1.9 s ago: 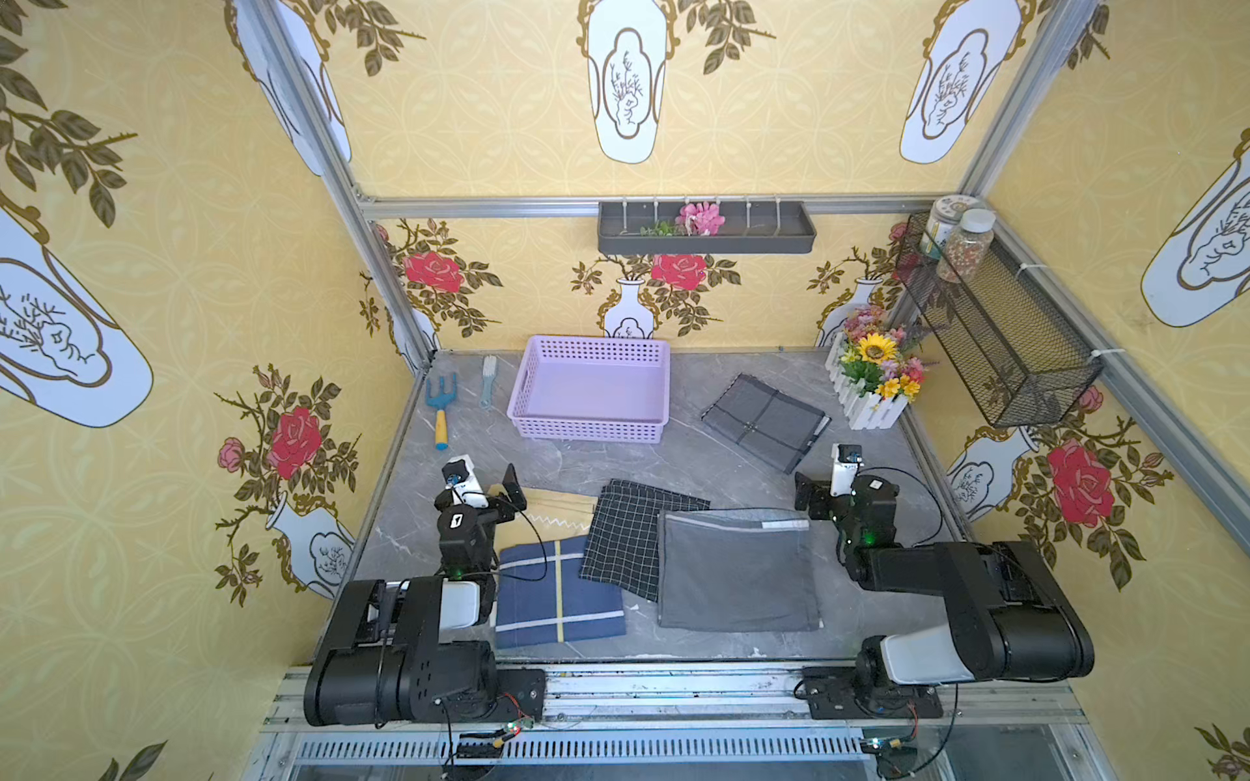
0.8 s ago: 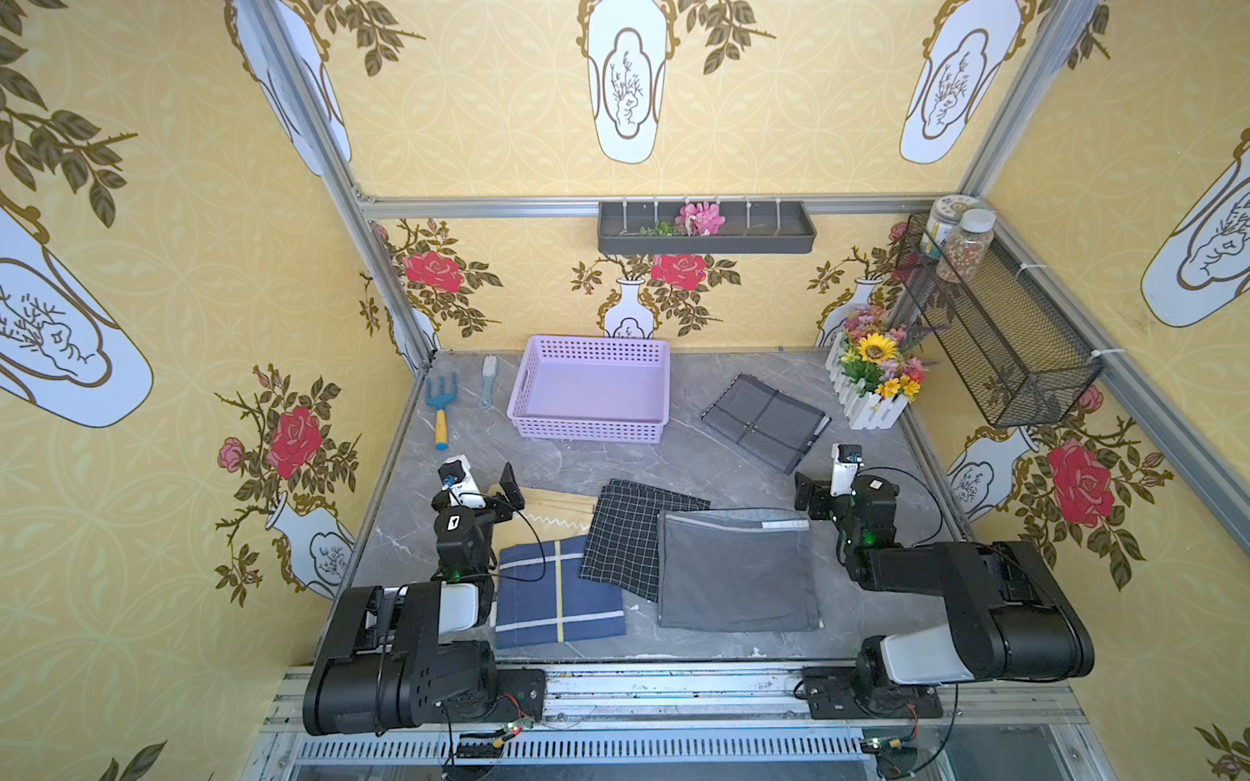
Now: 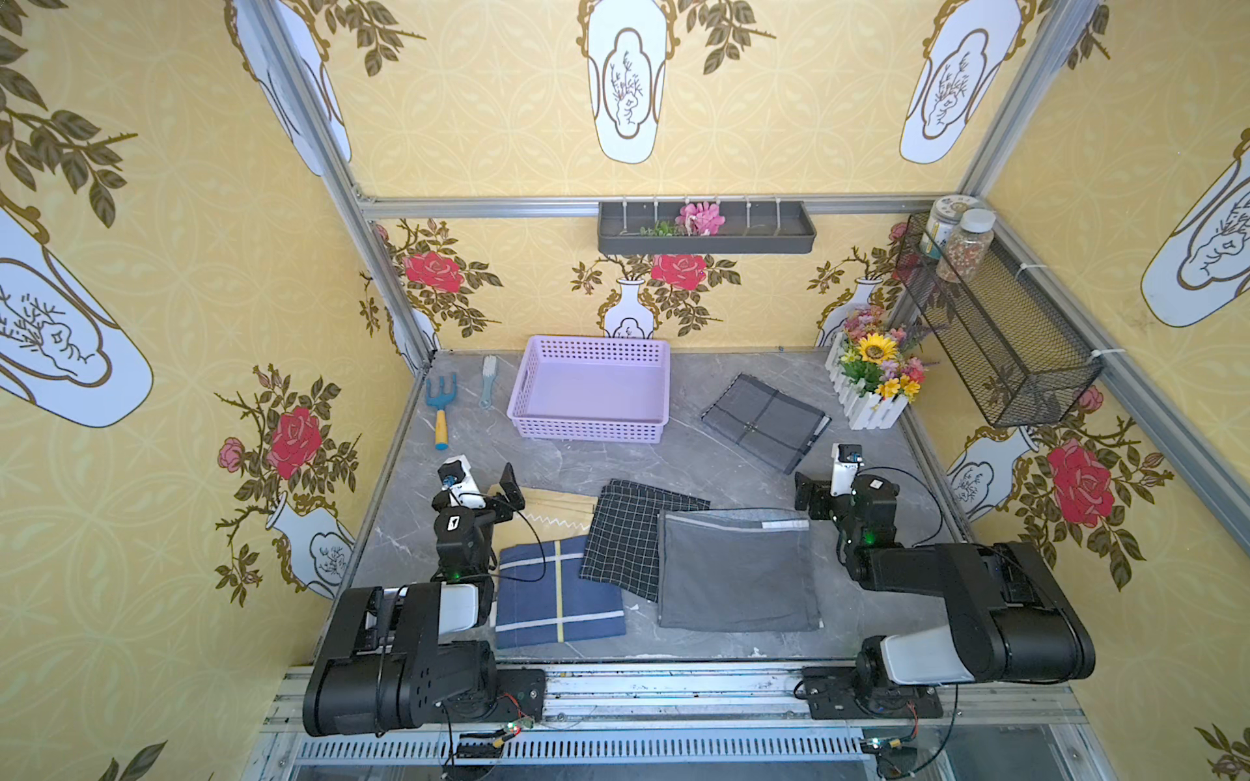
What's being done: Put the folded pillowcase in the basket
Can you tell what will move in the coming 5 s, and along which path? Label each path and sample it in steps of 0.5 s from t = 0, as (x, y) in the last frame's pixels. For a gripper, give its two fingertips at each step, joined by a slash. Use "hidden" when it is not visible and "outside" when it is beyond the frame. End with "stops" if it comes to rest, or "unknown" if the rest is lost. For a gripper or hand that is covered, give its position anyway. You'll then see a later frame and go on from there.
lilac plastic basket: (590, 389) (590, 389) (590, 389) (590, 389) (590, 389) (593, 391) (605, 400) (611, 410) stops
robot's left gripper: (461, 477)/(509, 466) (415, 464)/(464, 440) (432, 455)/(472, 423) (491, 457)/(526, 434) (518, 472)/(552, 451) (522, 476)/(556, 454) (540, 474)/(575, 455) (599, 496)/(637, 487) (642, 531)/(674, 526) (657, 552)/(686, 547) (668, 555)/(688, 553)
robot's right gripper: (797, 474)/(842, 475) (832, 423)/(881, 436) (735, 413)/(778, 417) (641, 412)/(686, 409) (653, 412)/(684, 413) (662, 416)/(678, 418) (679, 426)/(687, 427) (689, 435)/(709, 437) (713, 450)/(758, 456) (762, 492)/(809, 500) (774, 518)/(823, 530)

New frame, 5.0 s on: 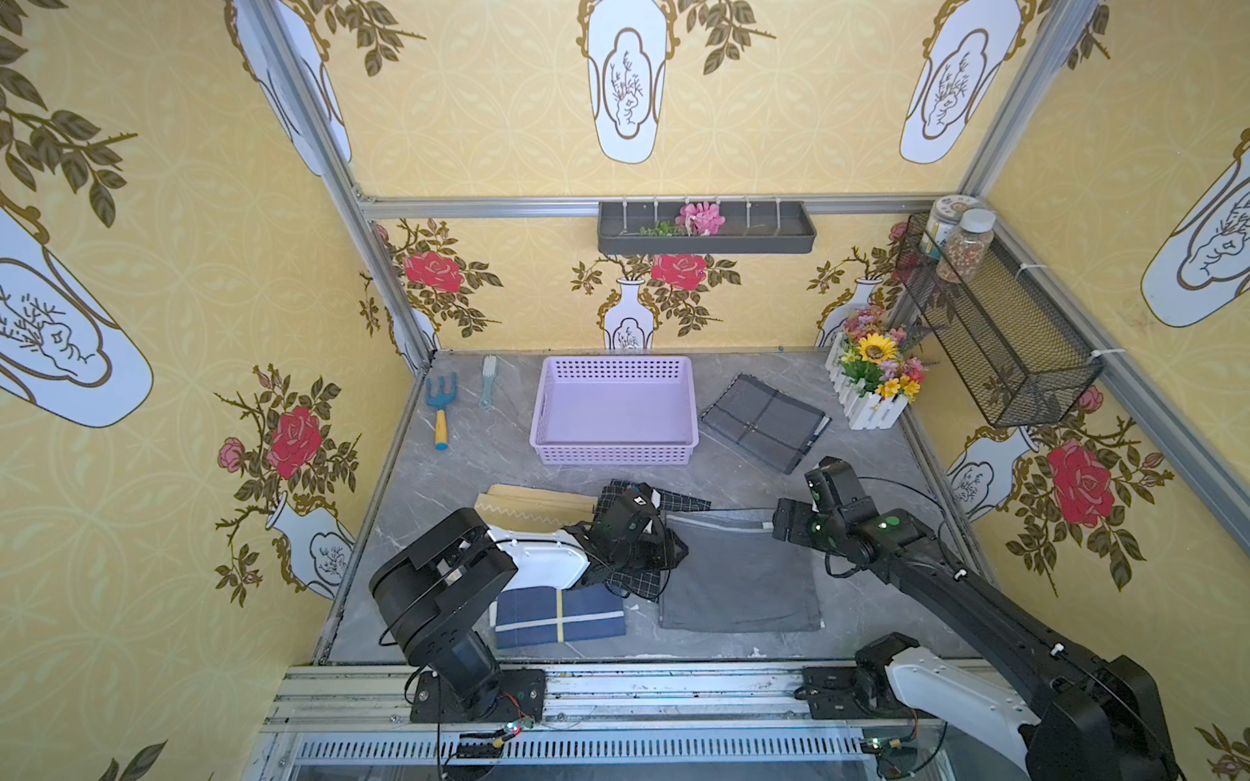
plain grey pillowcase: (736, 570) (730, 562) (722, 552) (717, 551) (715, 551) (715, 549) (713, 524) (690, 482) (642, 427) (615, 394) (613, 399)
robot's left gripper: (668, 555)/(688, 553) (674, 550)/(675, 550) (658, 531)/(661, 531) (650, 533)/(652, 533) (649, 534)/(652, 534) (649, 533)/(652, 533) (650, 511)/(652, 510) (627, 463)/(629, 463) (576, 414)/(578, 413) (549, 379)/(551, 378) (557, 383)/(559, 382)
robot's right gripper: (774, 518)/(823, 530) (775, 524)/(824, 538) (766, 535)/(809, 547) (759, 539)/(788, 548) (758, 541)/(777, 548) (766, 542)/(767, 542) (771, 514)/(773, 515) (752, 481)/(755, 481) (700, 424)/(702, 424) (666, 385)/(668, 385) (669, 388)/(671, 389)

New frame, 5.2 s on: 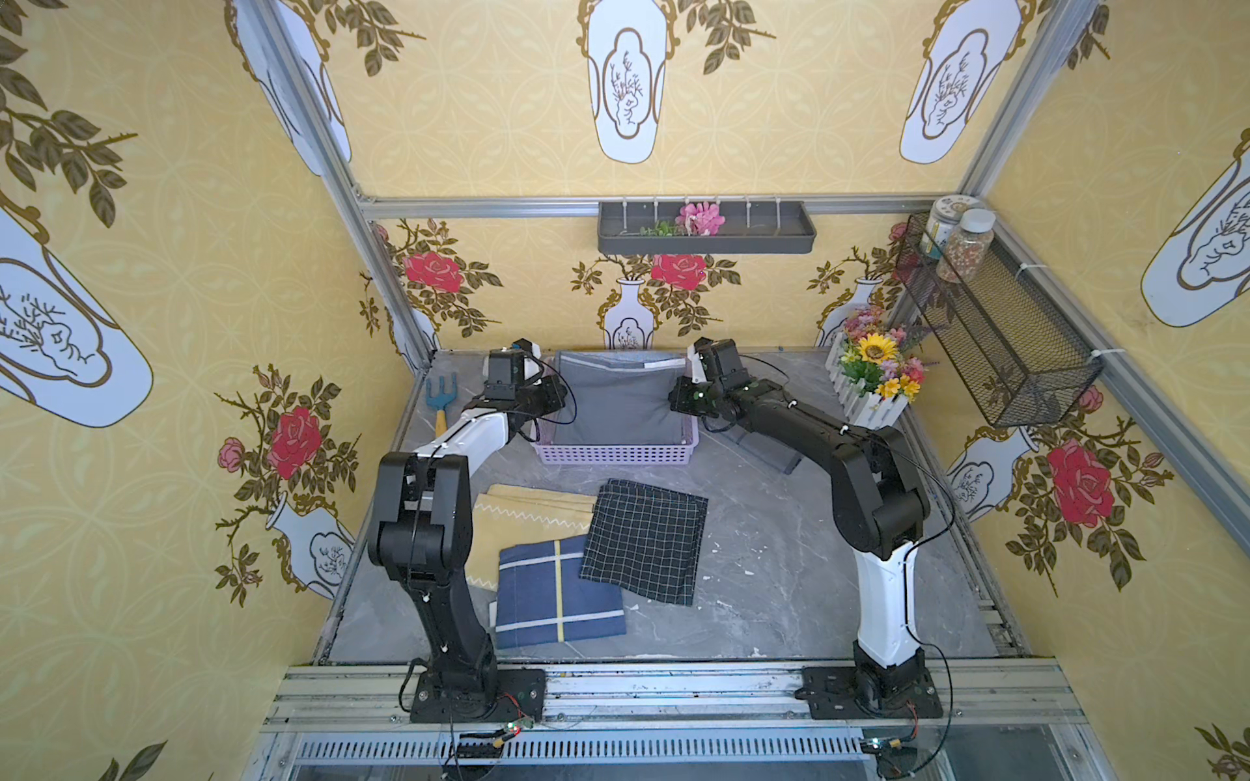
black checked pillowcase: (644, 541) (644, 541) (644, 541) (644, 541) (644, 541) (644, 541) (646, 541) (678, 544) (713, 549) stops
robot's left gripper: (561, 389)/(563, 388) (537, 381)/(573, 367) (539, 417)/(576, 401) (577, 486)/(615, 474) (570, 495)/(609, 481) (569, 497)/(609, 483) (568, 498)/(608, 484) (587, 496)/(628, 484) (638, 517)/(672, 512) (654, 533)/(682, 529) (670, 535)/(680, 534)
robot's right gripper: (671, 395)/(673, 395) (667, 388)/(691, 394) (687, 414)/(716, 419) (692, 493)/(723, 495) (684, 537)/(713, 541) (684, 540)/(704, 543) (689, 540)/(692, 540) (730, 537)/(732, 538) (759, 544)/(761, 544) stops

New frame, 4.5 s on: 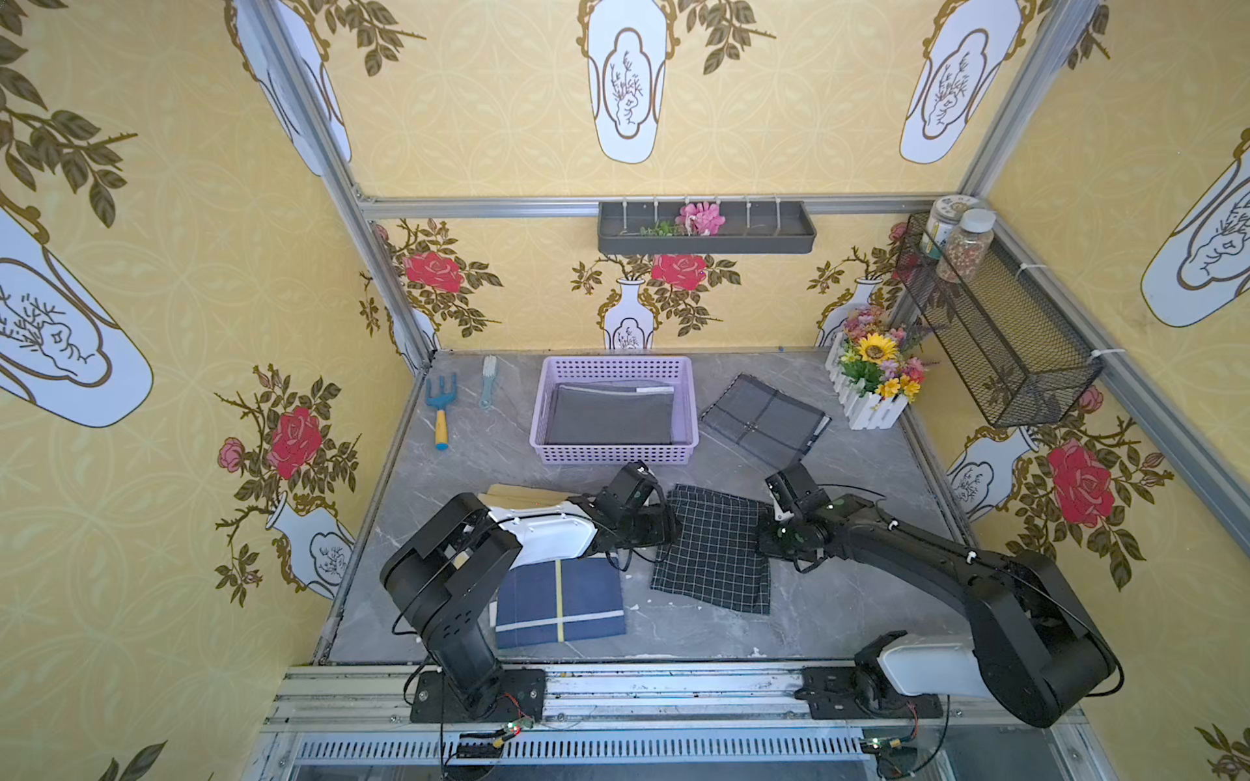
black checked pillowcase: (715, 551) (716, 548) (716, 545) (721, 535) (707, 498) (667, 451) (630, 409) (615, 396) (614, 398) (620, 407) (621, 410)
robot's left gripper: (653, 533)/(681, 530) (669, 535)/(682, 534) (672, 535)/(674, 535) (675, 515)/(677, 514) (667, 478)/(669, 478) (623, 434)/(625, 434) (578, 388)/(580, 388) (567, 379)/(569, 379) (551, 382)/(574, 374) (533, 371)/(571, 356) (538, 420)/(574, 406)
robot's right gripper: (762, 545)/(764, 546) (764, 548)/(766, 548) (763, 549)/(765, 550) (767, 533)/(769, 533) (763, 499)/(765, 500) (720, 443)/(722, 443) (672, 394)/(673, 394) (656, 381)/(657, 381) (651, 383)/(668, 386) (679, 379)/(710, 387) (733, 415)/(766, 426)

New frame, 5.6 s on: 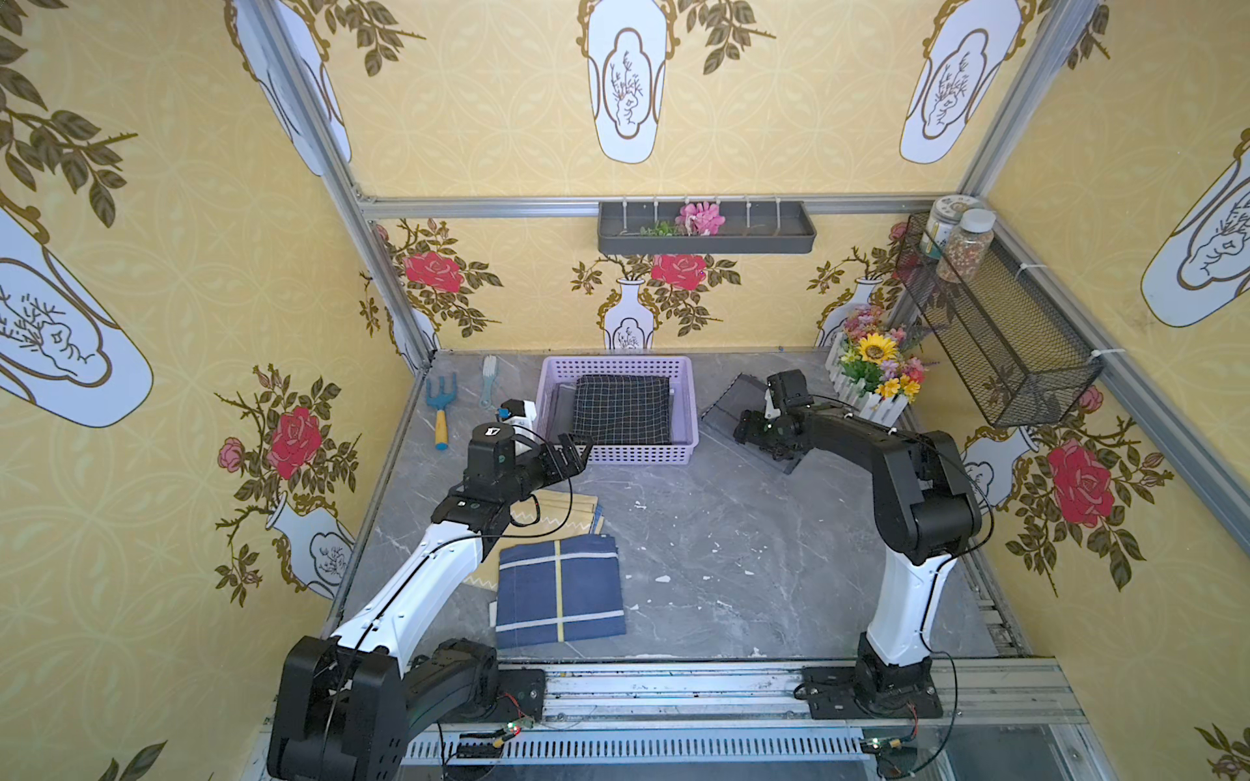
grey cross-striped pillowcase: (764, 422) (765, 433) (774, 469) (785, 504) (785, 504) (774, 513) (760, 524) (736, 543) stops
robot's left gripper: (556, 453)/(592, 440) (561, 458)/(597, 446) (595, 478)/(633, 470) (628, 492)/(668, 488) (640, 495)/(681, 489) (638, 494)/(679, 488) (633, 496)/(675, 489) (627, 502)/(669, 496) (642, 505)/(682, 500) stops
robot's right gripper: (735, 433)/(767, 444) (733, 443)/(764, 454) (747, 490)/(782, 502) (763, 528)/(802, 542) (731, 506)/(770, 513) (711, 516)/(750, 521) (684, 552)/(723, 552) (664, 563)/(705, 563) (757, 530)/(798, 543) (786, 530)/(808, 540) (783, 524)/(795, 530)

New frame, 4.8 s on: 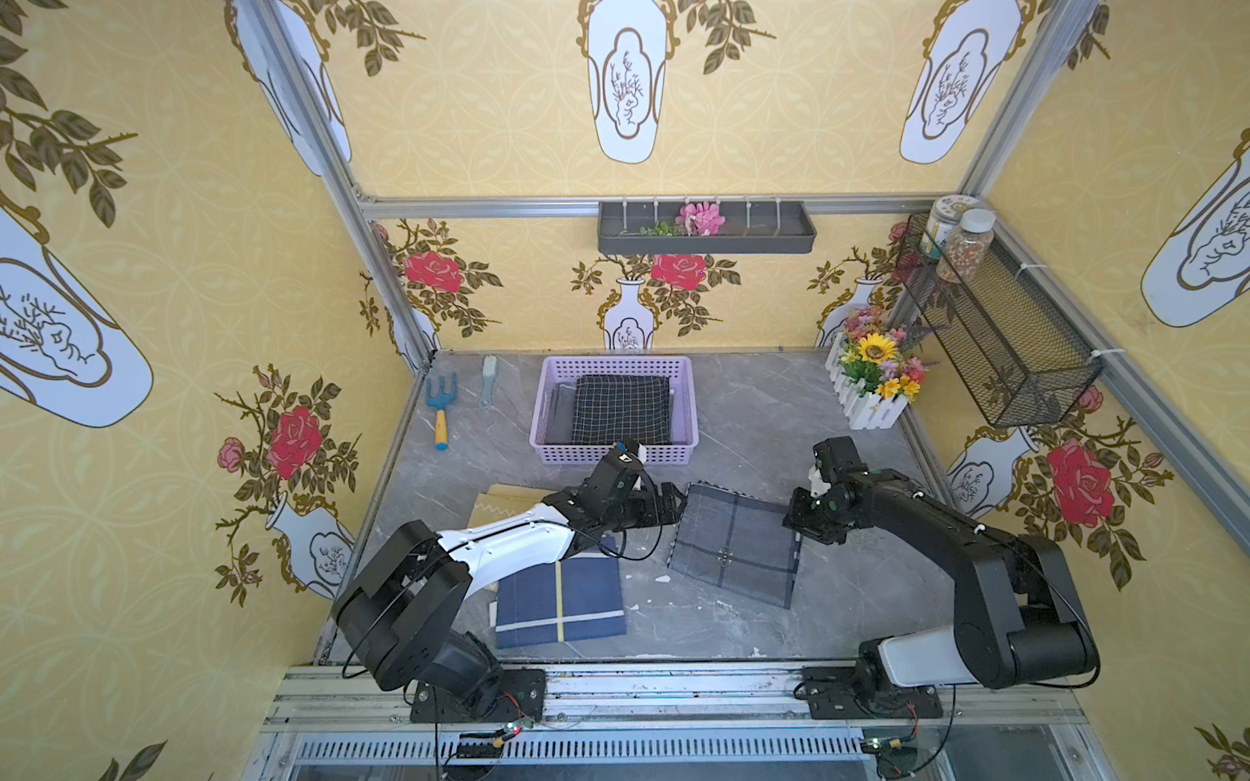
grey cross-striped pillowcase: (736, 543) (740, 541) (752, 543) (752, 543) (750, 542) (741, 539) (724, 542) (717, 543) (717, 538) (700, 509) (672, 466)
robot's left gripper: (646, 506)/(686, 502) (646, 506)/(686, 502) (646, 508)/(686, 503) (646, 507)/(686, 503) (648, 508)/(688, 504) (650, 511)/(688, 506) (647, 517)/(675, 514) (665, 521)/(677, 520) (672, 517)/(674, 517) (671, 487)/(673, 487) (639, 442)/(641, 442)
robot's right gripper: (783, 523)/(800, 530) (789, 522)/(792, 523) (804, 527)/(809, 530) (795, 526)/(826, 542) (799, 530)/(814, 538) (782, 523)/(787, 525) (756, 520)/(759, 521) (756, 519)/(758, 520) (760, 521)/(762, 522) (766, 492)/(769, 492) (739, 441)/(741, 442)

